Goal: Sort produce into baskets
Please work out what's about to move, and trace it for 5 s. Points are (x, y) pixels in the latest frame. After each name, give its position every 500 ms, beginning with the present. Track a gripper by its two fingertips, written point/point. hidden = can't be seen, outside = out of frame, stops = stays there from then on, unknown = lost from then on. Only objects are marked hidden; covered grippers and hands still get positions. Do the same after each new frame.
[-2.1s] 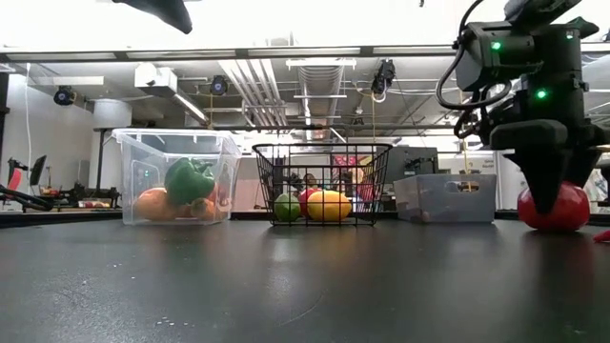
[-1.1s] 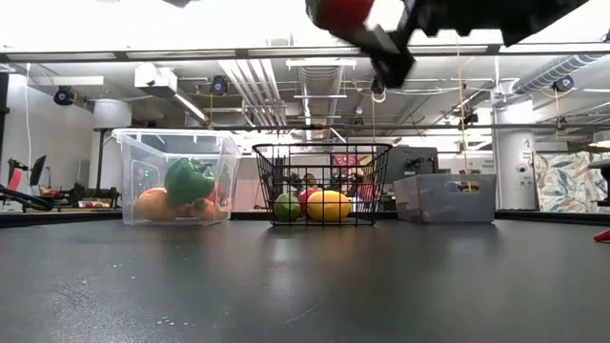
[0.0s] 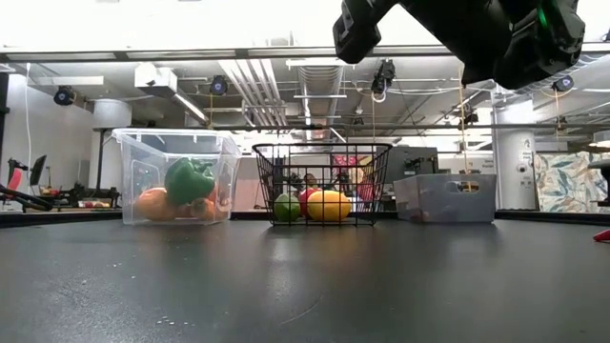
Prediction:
red apple: hidden hidden hidden hidden hidden hidden (294, 10) (303, 66) (320, 114) (323, 145) (315, 159)
left gripper: outside outside outside outside outside outside outside (311, 71)/(307, 79) (328, 107)/(315, 113) (334, 137)/(314, 141) (325, 154)/(303, 152)
right gripper: (340, 0)/(331, 0) (339, 0)/(330, 0) (339, 0)/(330, 0) (340, 0)/(326, 0) (341, 0)/(322, 0) (323, 0)/(299, 0) (329, 0)/(314, 54) (345, 0)/(332, 53) (352, 0)/(339, 55) (362, 0)/(349, 41) (364, 0)/(352, 37)

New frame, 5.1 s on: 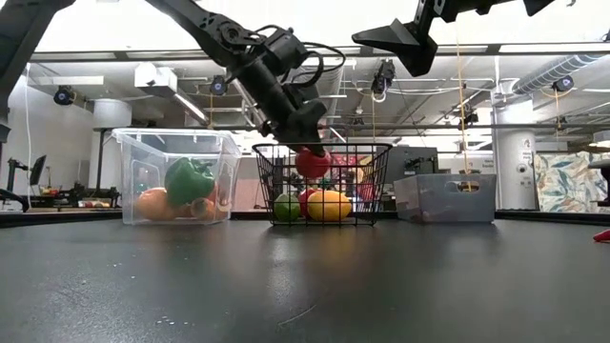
red apple: (313, 161) (311, 171) (302, 184) stops
red chili pepper: (605, 235) (605, 235) (605, 235) (605, 235) (605, 235) (605, 235) (605, 235) (605, 235) (607, 237) (608, 240) (508, 202)
left gripper: (323, 156)/(301, 153) (323, 156)/(302, 155) (319, 144)/(301, 145) (299, 75)/(290, 74) outside outside outside outside outside outside (198, 5)/(203, 2)
right gripper: (364, 0)/(352, 37) (364, 0)/(352, 37) (365, 0)/(354, 39) (374, 3)/(370, 57) (426, 67)/(431, 109) (505, 160)/(510, 154) (593, 203)/(593, 196) (608, 233)/(608, 227) (608, 242)/(608, 235) (608, 243)/(608, 237) (496, 206)/(502, 200)

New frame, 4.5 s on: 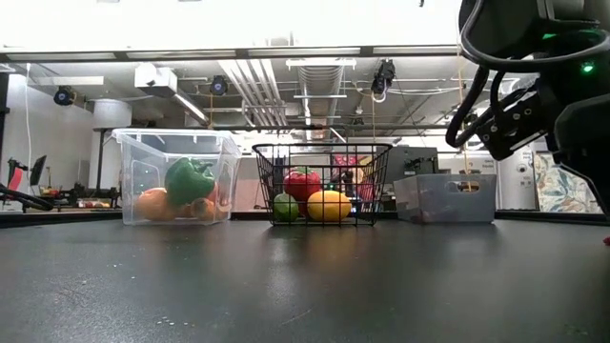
red chili pepper: (608, 240) (508, 202) (400, 102) (391, 100) (403, 141) (414, 185) (420, 214) stops
left gripper: outside (198, 5)/(203, 2) (179, 31)/(183, 27) (139, 55)/(145, 50) (122, 66)/(129, 61) (112, 74)/(121, 69) (110, 85)/(119, 80) (122, 84)/(131, 79) (26, 102)/(42, 95) outside outside
right gripper: (608, 243)/(608, 237) (496, 206)/(502, 200) (384, 104)/(396, 99) (382, 101)/(390, 98) (397, 127)/(405, 123) (408, 152)/(420, 149) (412, 148)/(424, 149) (417, 99)/(430, 110) (460, 72)/(470, 95) (461, 78)/(470, 101) (460, 82)/(467, 104)

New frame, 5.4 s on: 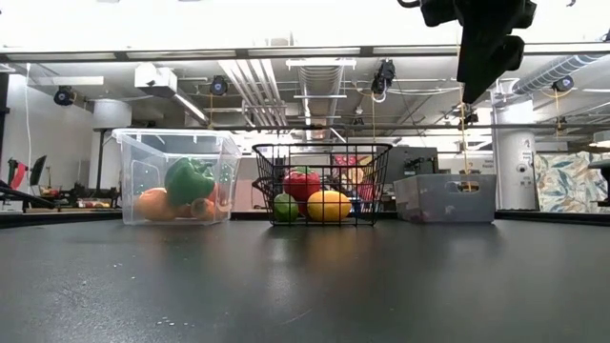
yellow corn cob: hidden hidden hidden hidden hidden (33, 123) (148, 83) (158, 104) (169, 124) (179, 145) (166, 178)
left gripper: outside outside outside outside outside outside (126, 101)/(128, 93) (141, 119)/(144, 113) (156, 138)/(161, 133) (171, 156)/(177, 152) (171, 155)/(189, 152)
right gripper: (460, 82)/(467, 104) (463, 88)/(469, 109) (466, 106)/(472, 116) (468, 121)/(475, 121) (468, 121)/(474, 121) (467, 121)/(474, 121) (466, 122)/(474, 121) (461, 113)/(468, 119) (457, 104)/(463, 118) (452, 95)/(457, 116) (452, 95)/(457, 116)

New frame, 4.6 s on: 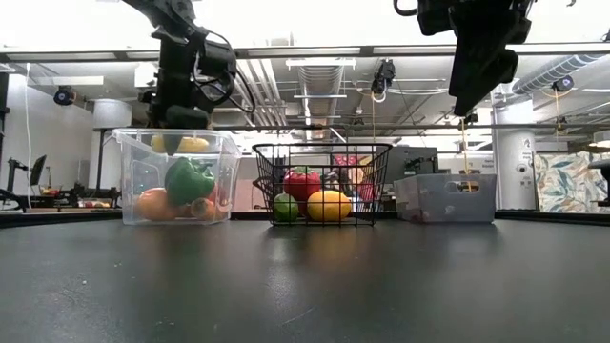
yellow corn cob: (179, 145) (161, 190) stops
left gripper: (171, 156)/(178, 152) (171, 154)/(193, 152) (176, 89)/(188, 85) (162, 58)/(169, 48) (146, 62)/(153, 56) (151, 64)/(158, 58) (156, 65)/(162, 59) (161, 64)/(167, 58) (167, 60)/(173, 54) stops
right gripper: (452, 95)/(457, 116) (452, 95)/(457, 116) (453, 101)/(461, 121) (479, 120)/(492, 136) (539, 133)/(556, 146) outside outside outside outside outside outside

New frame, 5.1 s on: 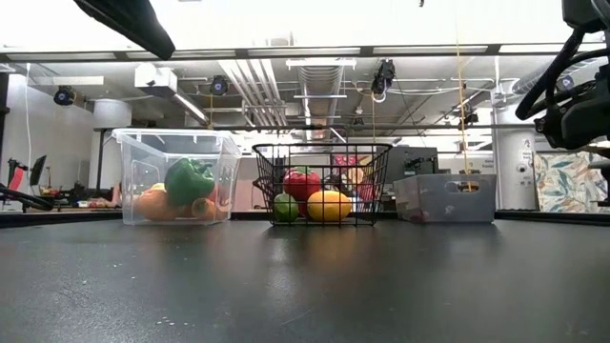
small red strawberry: hidden (567, 155) (371, 70) (311, 109) (302, 171) (295, 214) stops
left gripper: (169, 58)/(174, 52) (174, 54)/(186, 36) (131, 45)/(137, 39) (109, 42)/(116, 37) (119, 40)/(126, 34) (129, 35)/(135, 29) (153, 30)/(158, 24) (173, 36)/(179, 31) (177, 37)/(183, 31) stops
right gripper: outside (547, 167)/(576, 155) (358, 71)/(379, 67) (299, 112)/(317, 107) (295, 148)/(309, 151) (314, 113)/(328, 122) (381, 45)/(387, 71) outside outside outside outside

